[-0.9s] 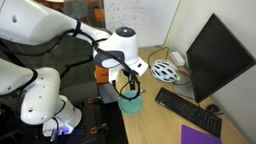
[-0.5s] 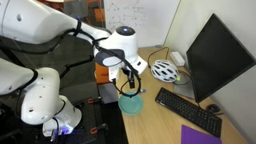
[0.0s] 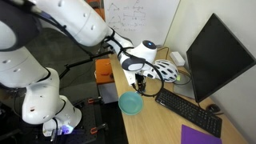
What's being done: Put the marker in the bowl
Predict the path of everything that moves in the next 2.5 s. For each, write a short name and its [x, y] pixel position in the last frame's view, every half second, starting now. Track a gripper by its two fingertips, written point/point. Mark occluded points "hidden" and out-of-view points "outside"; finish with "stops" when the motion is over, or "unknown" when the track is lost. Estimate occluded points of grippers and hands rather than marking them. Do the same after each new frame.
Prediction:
gripper: [139, 91]/[135, 81] [143, 96]/[138, 87] [141, 95]/[138, 91] [142, 88]/[140, 87] [146, 87]/[144, 86] [131, 92]/[129, 91]

